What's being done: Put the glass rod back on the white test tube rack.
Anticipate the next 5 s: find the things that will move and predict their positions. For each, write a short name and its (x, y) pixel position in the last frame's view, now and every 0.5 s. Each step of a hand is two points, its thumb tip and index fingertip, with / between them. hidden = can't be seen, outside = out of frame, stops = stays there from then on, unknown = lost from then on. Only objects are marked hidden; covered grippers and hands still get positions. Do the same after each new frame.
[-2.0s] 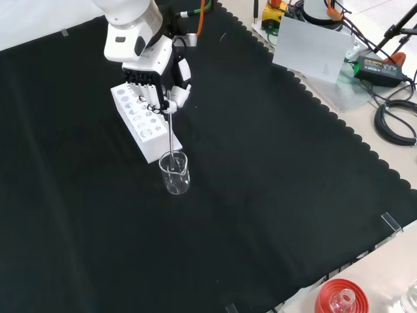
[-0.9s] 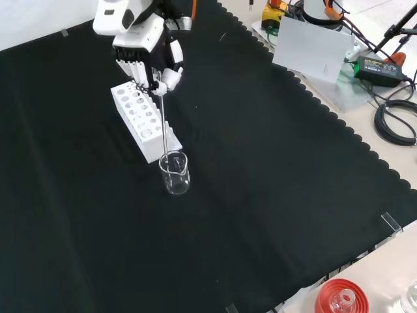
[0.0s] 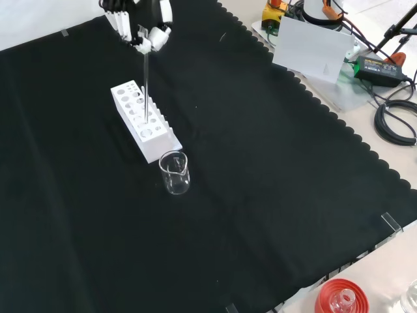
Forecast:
glass rod: (146, 76) (139, 63) (132, 51) (127, 40) (130, 34) (137, 28) (138, 29) (138, 32) (136, 37) (135, 41) (132, 45)
white five-fingered robot hand: (151, 44)/(145, 48) (144, 32)/(137, 35) (137, 20)/(129, 22) (132, 9)/(123, 10) (135, 4)/(127, 5) (140, 0)/(133, 0) (143, 1)/(134, 1) (142, 4)/(134, 5) (140, 9)/(132, 10) (138, 13)/(130, 14) (135, 16)/(126, 18)

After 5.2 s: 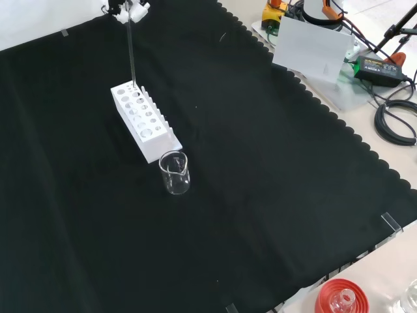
glass rod: (131, 46) (130, 51) (128, 55) (128, 60) (131, 68) (128, 77) (126, 81) stops
white five-fingered robot hand: (133, 17)/(124, 19) (132, 22)/(123, 23) (128, 25)/(121, 27) (128, 31)/(121, 33) (131, 40)/(123, 42) (125, 51)/(117, 53) (118, 58)/(111, 60) stops

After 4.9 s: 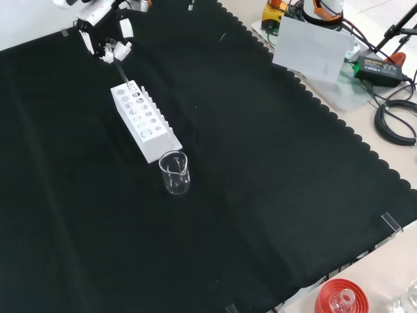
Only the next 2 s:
white five-fingered robot hand: (117, 55)/(110, 59) (119, 53)/(102, 59) (121, 49)/(98, 57) (122, 39)/(99, 46) (125, 26)/(101, 32)

